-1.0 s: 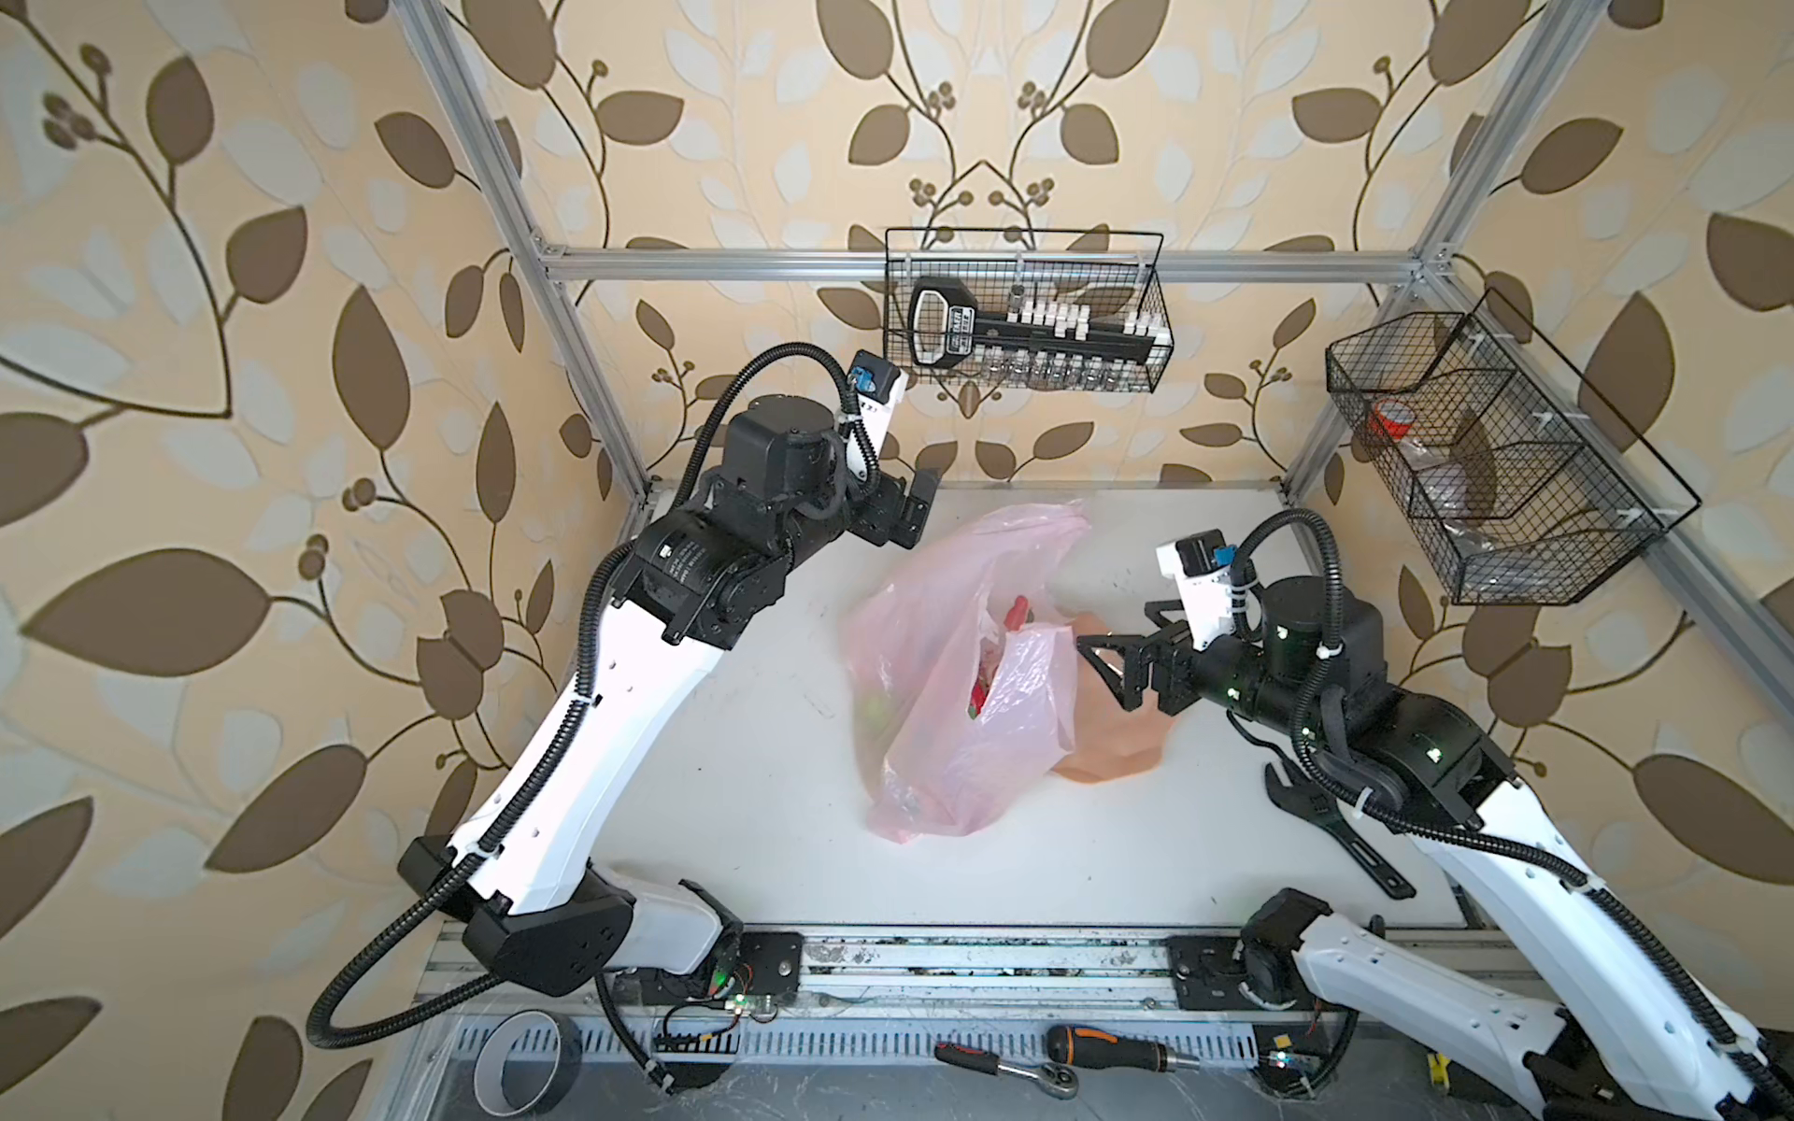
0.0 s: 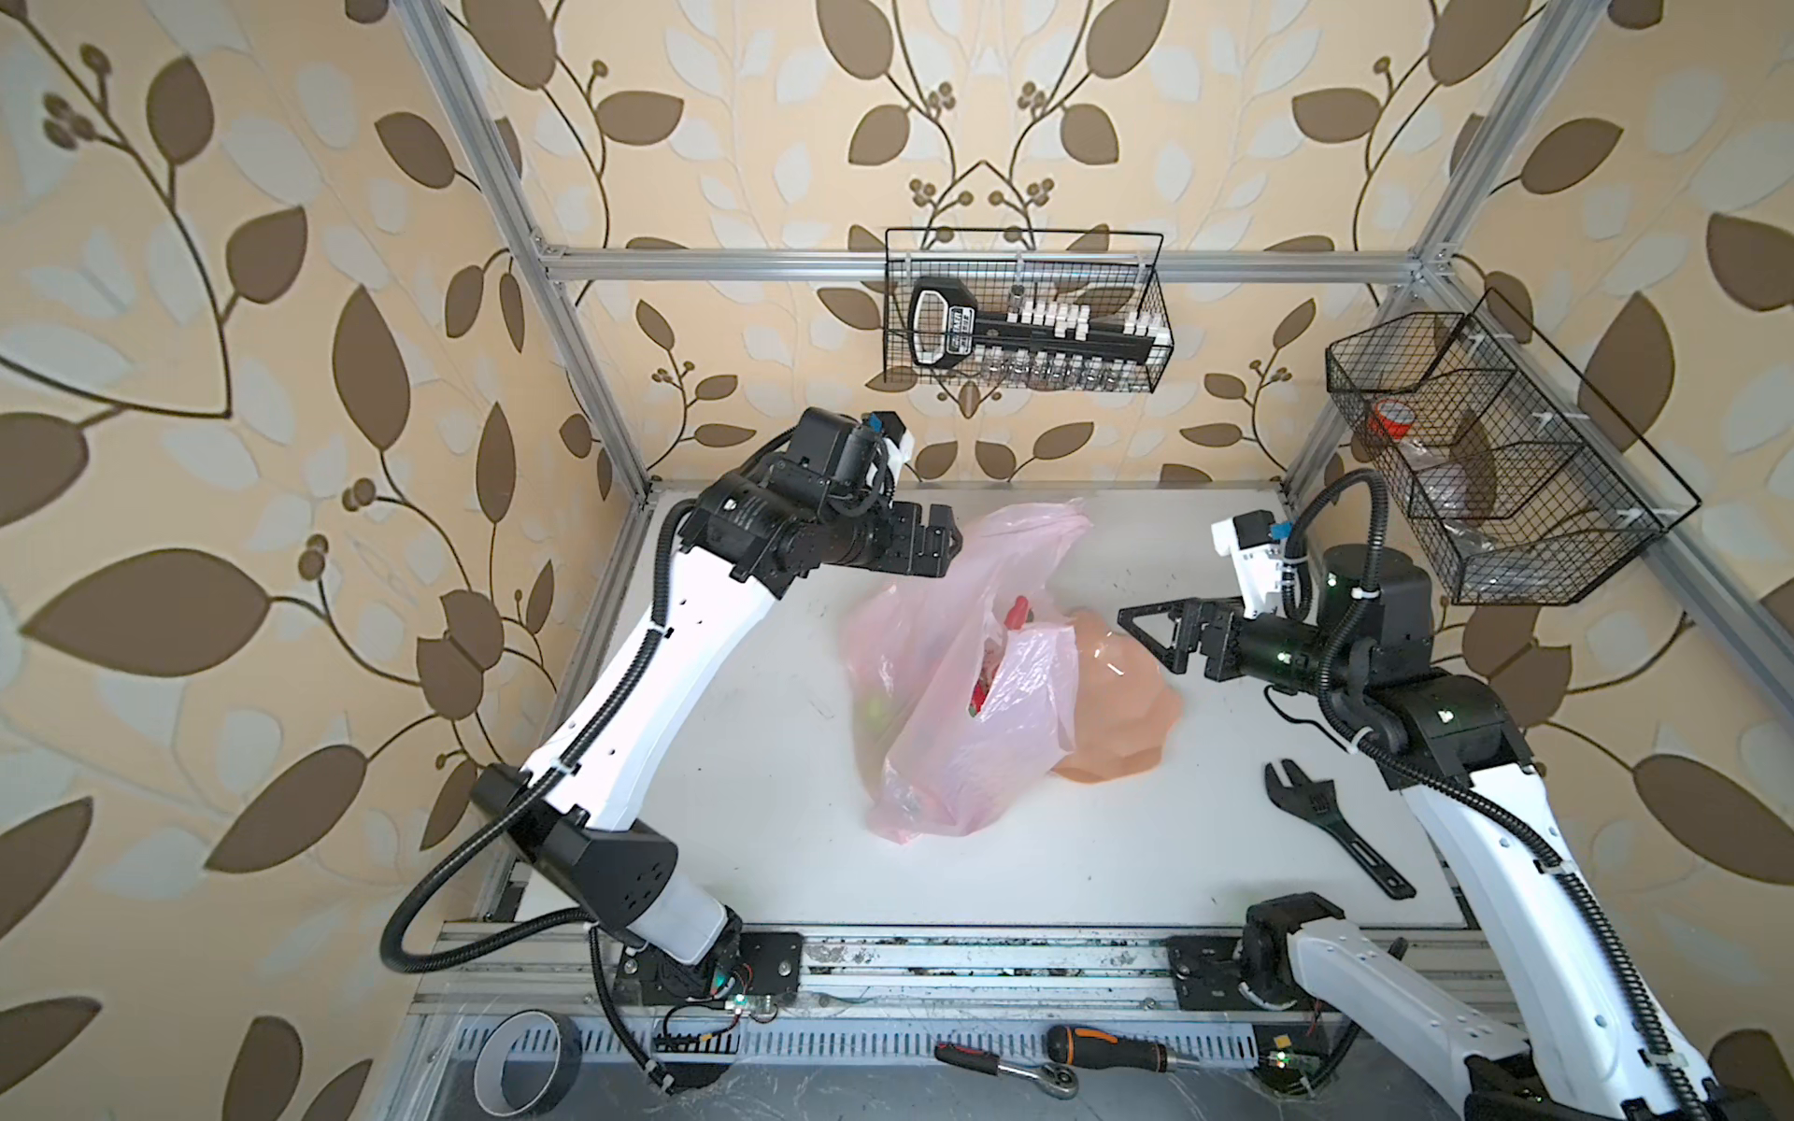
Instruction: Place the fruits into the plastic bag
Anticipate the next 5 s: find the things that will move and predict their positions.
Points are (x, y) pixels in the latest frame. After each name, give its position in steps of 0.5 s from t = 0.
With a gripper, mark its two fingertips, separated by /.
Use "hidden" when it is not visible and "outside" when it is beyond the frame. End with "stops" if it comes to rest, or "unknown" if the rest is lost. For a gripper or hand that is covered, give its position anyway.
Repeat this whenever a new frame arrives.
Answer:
pink plastic bag: (961, 675) (961, 675) (961, 675) (964, 670) (974, 661) (985, 669) (976, 699) (988, 703) (992, 701) (992, 696) (1004, 685)
peach scalloped plate: (1093, 698) (1093, 698) (1093, 698) (1098, 698) (1121, 697) (1152, 695) stops
robot's left gripper: (883, 537)/(959, 544) (928, 568)/(1003, 576) (944, 595)/(1007, 606) (946, 590)/(948, 590) (899, 537)/(901, 537) (872, 591)/(875, 590) (861, 573)/(919, 567) (864, 507)/(932, 532) (868, 507)/(934, 552) (779, 486)/(866, 523) (765, 501)/(854, 537)
robot's right gripper: (1121, 615)/(1167, 612) (1040, 651)/(1083, 637) (1029, 638)/(1076, 624) (1037, 632)/(1039, 632) (1068, 542)/(1069, 541) (1025, 625)/(1026, 624) (1021, 674)/(1027, 666) (1043, 673)/(1073, 639) (1053, 606)/(1097, 569) (958, 658)/(1002, 607) (992, 600)/(994, 599)

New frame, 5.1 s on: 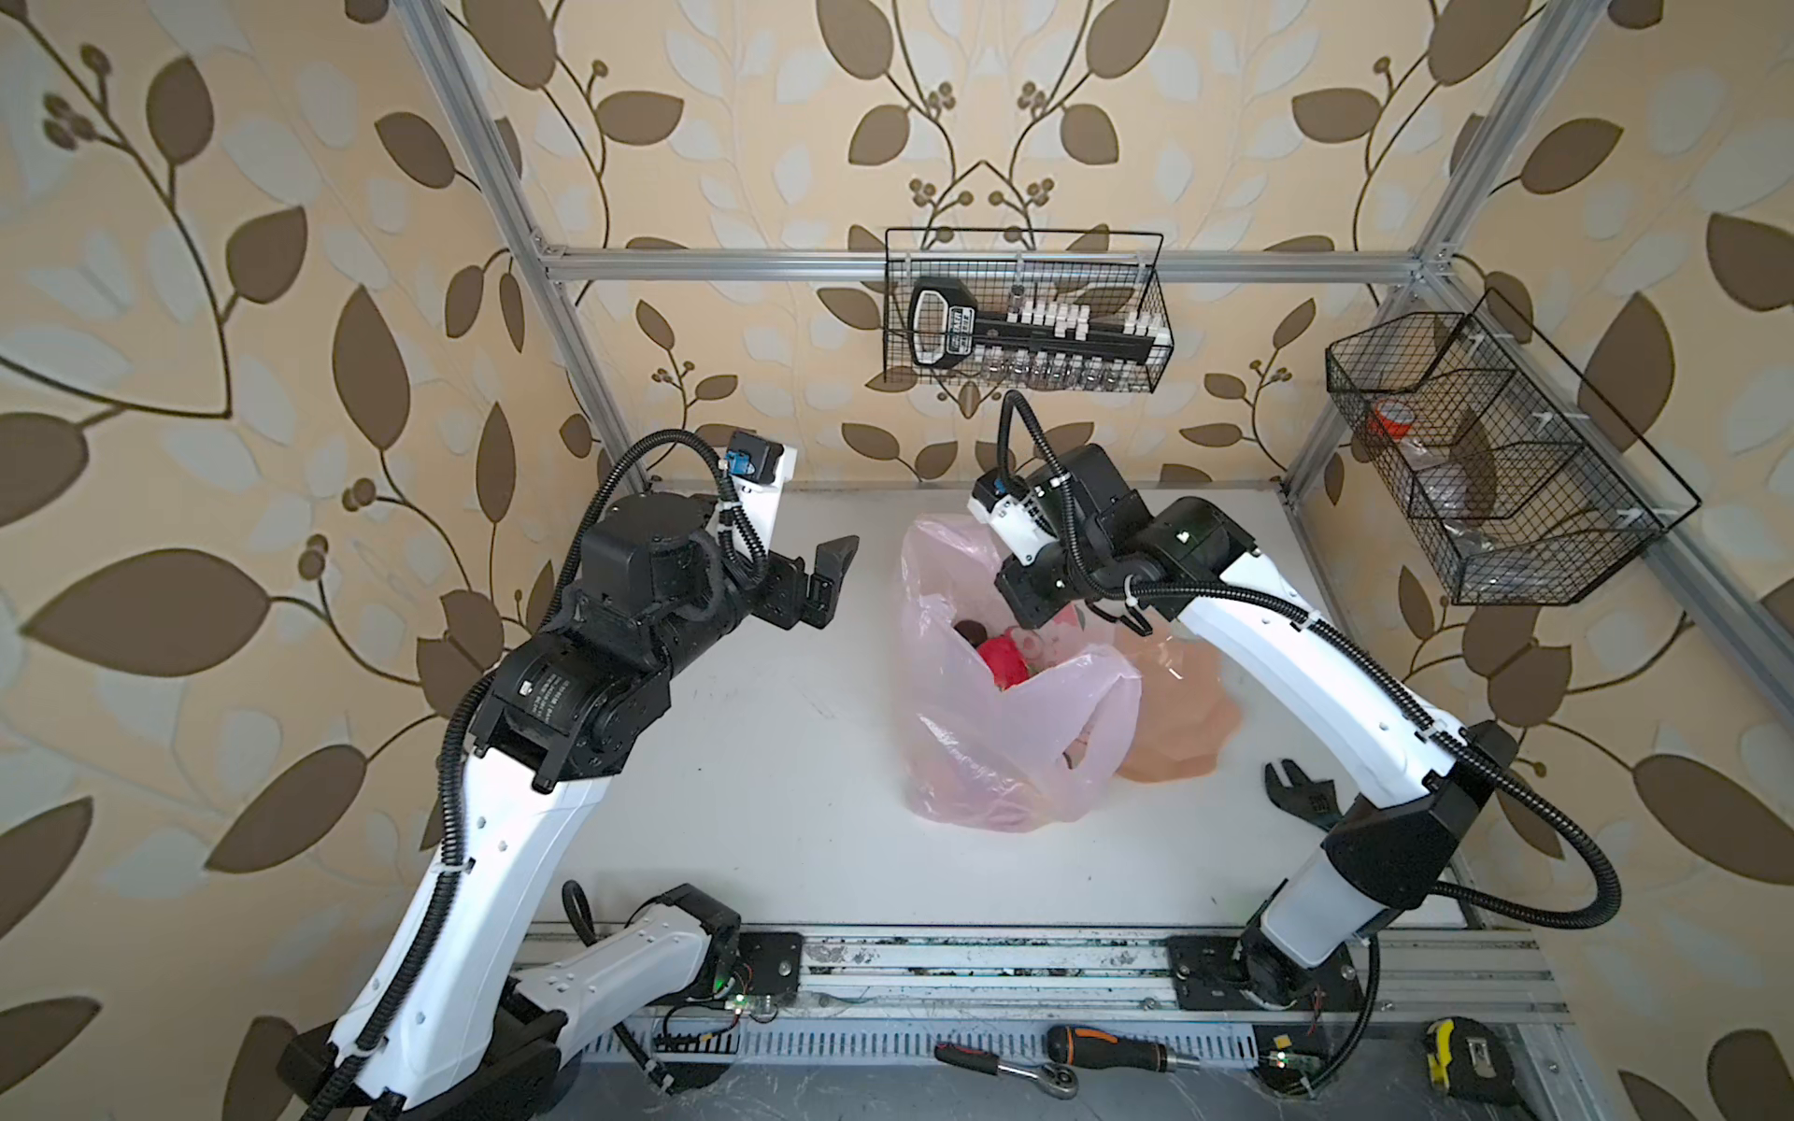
robot's left gripper: (765, 506)/(854, 541) (784, 567)/(864, 597) (778, 584)/(859, 609) (757, 597)/(841, 617) (733, 627)/(817, 637) (687, 686)/(762, 677) (723, 669)/(792, 666) (728, 643)/(793, 641) stops
robot's right gripper: (996, 586)/(998, 585) (985, 514)/(995, 507) (981, 505)/(1034, 477) (1060, 501)/(1136, 475) (1206, 515)/(1284, 522) (1234, 643)/(1310, 660) (1184, 677)/(1256, 685) (1174, 650)/(1244, 655) stops

